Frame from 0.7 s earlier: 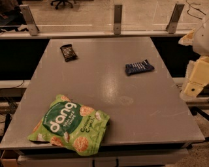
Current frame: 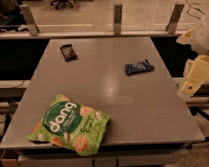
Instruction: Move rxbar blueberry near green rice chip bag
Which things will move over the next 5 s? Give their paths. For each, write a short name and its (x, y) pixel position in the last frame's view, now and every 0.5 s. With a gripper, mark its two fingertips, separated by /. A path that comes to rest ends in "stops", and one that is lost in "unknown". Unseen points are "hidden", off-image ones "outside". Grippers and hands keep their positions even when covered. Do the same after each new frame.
blue snack bar: (139, 68) (139, 68) (139, 68) (139, 68) (139, 68) (139, 68) (140, 66) (140, 60) (141, 45) (137, 49) (127, 60)
robot gripper: (181, 96)/(177, 41) (167, 87)/(166, 40) (153, 78)/(154, 40) (142, 73)/(145, 42) (139, 75)/(142, 50) (137, 75)/(138, 56) (136, 71)/(137, 59) (136, 64)/(136, 55) (136, 50)/(137, 38) (133, 54)/(133, 42) (124, 66)/(123, 54)

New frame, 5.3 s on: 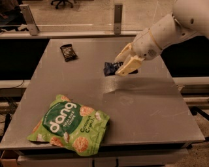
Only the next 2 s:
blue snack bar: (121, 68) (110, 80) (102, 86) (102, 89) (102, 92)
robot gripper: (117, 74)/(115, 62) (107, 85)/(104, 72) (100, 92)/(96, 79) (101, 96)/(95, 72) (103, 99)/(93, 66)

